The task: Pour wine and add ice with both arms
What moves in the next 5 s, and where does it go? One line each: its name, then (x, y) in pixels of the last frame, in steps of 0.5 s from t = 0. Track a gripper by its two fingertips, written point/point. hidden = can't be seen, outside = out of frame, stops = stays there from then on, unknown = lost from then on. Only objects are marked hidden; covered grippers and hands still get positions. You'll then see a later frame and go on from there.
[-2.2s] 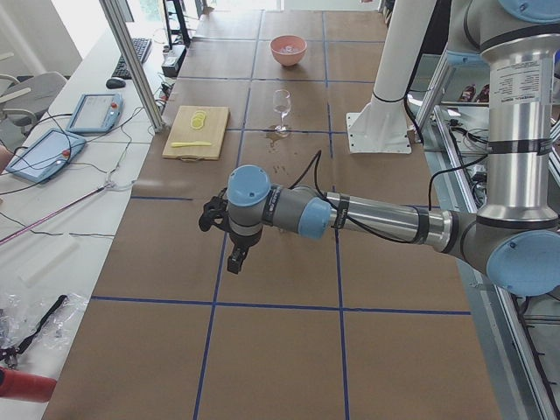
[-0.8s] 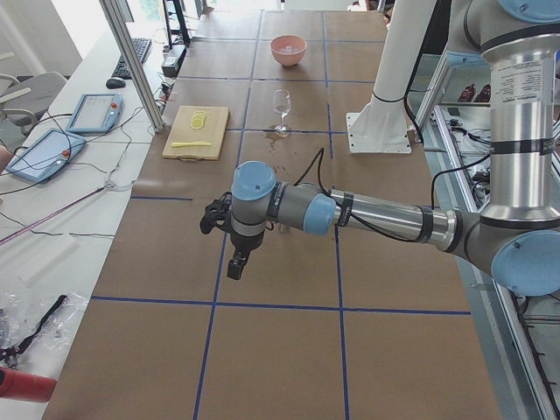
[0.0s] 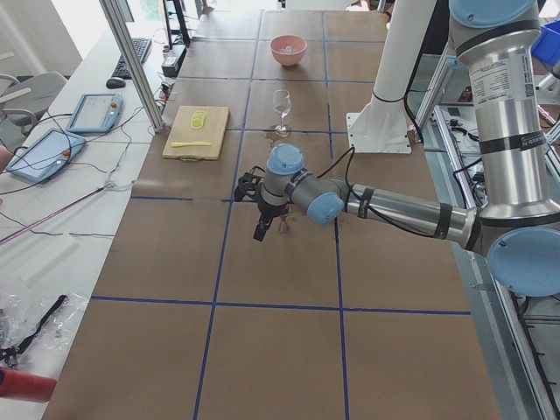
robot's left gripper: (260, 239)/(270, 217) (295, 229)/(302, 208) (331, 221)/(329, 202) (335, 219)/(328, 202) (318, 222)/(312, 203) (307, 228)/(302, 208) (303, 236)/(298, 218) (292, 233)/(288, 216) (283, 225)/(279, 208) (281, 230)/(277, 214) (279, 230)/(276, 217)

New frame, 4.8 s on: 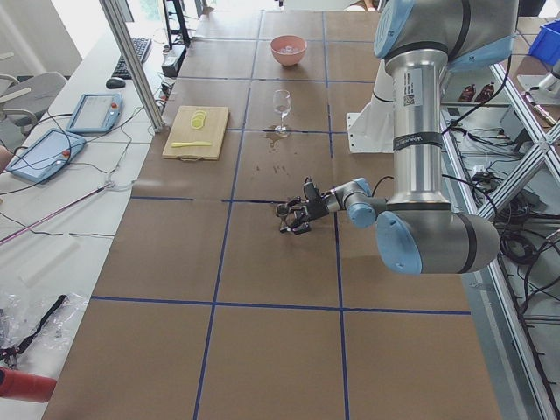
steel jigger: (283, 218) (282, 213) (281, 206) (281, 167) (280, 127) (280, 108) (281, 102) (280, 98) (276, 97) stops
robot's left gripper: (280, 231)/(277, 216) (277, 227)/(276, 220) (275, 215)/(275, 210) (272, 179)/(273, 175) (272, 125)/(274, 122) (273, 109)/(276, 107) (275, 103)/(277, 103) (274, 102)/(276, 103) (270, 101)/(273, 102) stops

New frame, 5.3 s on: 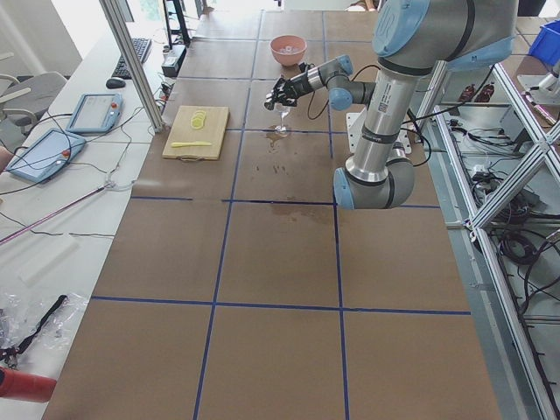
steel jigger: (274, 95) (273, 95) (272, 105) (272, 131) (273, 160) (274, 183) (272, 193) (271, 204) (273, 210) (279, 209) (284, 208)
robot's left gripper: (268, 100)/(270, 103) (267, 98)/(270, 102) (265, 106)/(267, 110) (265, 136)/(267, 138) (266, 166)/(268, 167) (265, 188)/(268, 188) (264, 200)/(266, 199) (263, 214)/(265, 211) (265, 216)/(266, 212) (275, 214)/(276, 209) (278, 212)/(279, 208)

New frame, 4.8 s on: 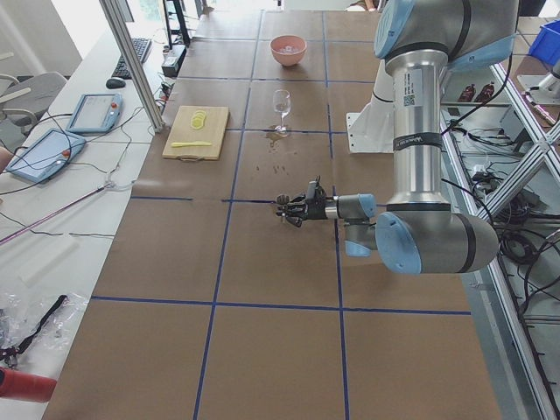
robot's left gripper: (277, 213)/(278, 209) (279, 212)/(280, 208) (279, 212)/(280, 208) (279, 214)/(282, 205) (282, 215)/(288, 200) (291, 228)/(300, 210) (296, 242)/(308, 226) (270, 271)/(288, 255) (237, 287)/(254, 265) (243, 292)/(256, 265) (250, 293)/(260, 265)
robot's right gripper: (280, 8)/(276, 3) (280, 8)/(276, 3) (280, 8)/(276, 3) (280, 8)/(276, 3) (280, 7)/(276, 2) (280, 7)/(276, 2) (280, 7)/(276, 2) (280, 7)/(276, 1) (281, 10)/(278, 4) (285, 24)/(283, 18) (288, 41)/(288, 34)

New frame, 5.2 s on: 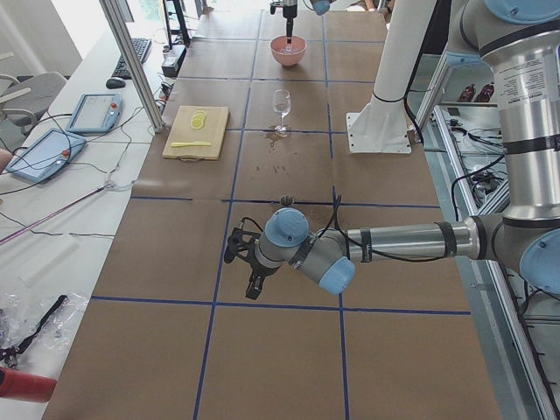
clear ice cube: (288, 49) (288, 49) (288, 49) (288, 49) (288, 49) (284, 41) (285, 57) (285, 74) (284, 82) (283, 89) (282, 99)
robot's right gripper: (289, 45)/(290, 38) (288, 47)/(291, 41) (288, 50)/(292, 44) (287, 52)/(291, 46) (289, 51)/(290, 50) (285, 42)/(286, 40) (281, 51)/(282, 50) (288, 83)/(290, 83) (288, 93)/(290, 93) (283, 93)/(286, 92) (278, 86)/(287, 84)

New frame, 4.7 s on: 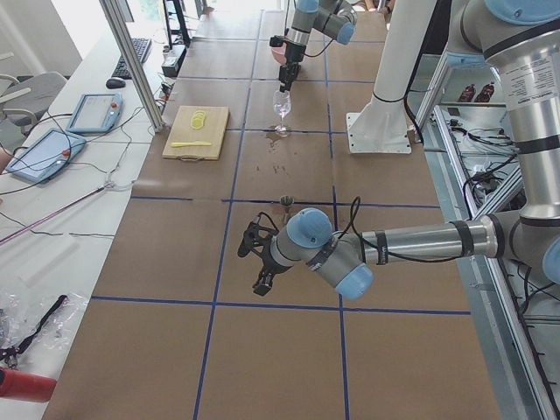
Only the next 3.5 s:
clear ice cube: (283, 92) (282, 103) (282, 109) stops
robot's left gripper: (256, 287)/(267, 259) (257, 289)/(267, 261) (256, 290)/(266, 262) (254, 289)/(265, 261) (255, 292)/(265, 264) (249, 296)/(259, 267) (259, 302)/(267, 271) (256, 296)/(266, 265)
robot's right gripper: (283, 93)/(286, 92) (276, 79)/(285, 77) (271, 56)/(278, 51) (271, 25)/(271, 17) (284, 9)/(280, 0) stops

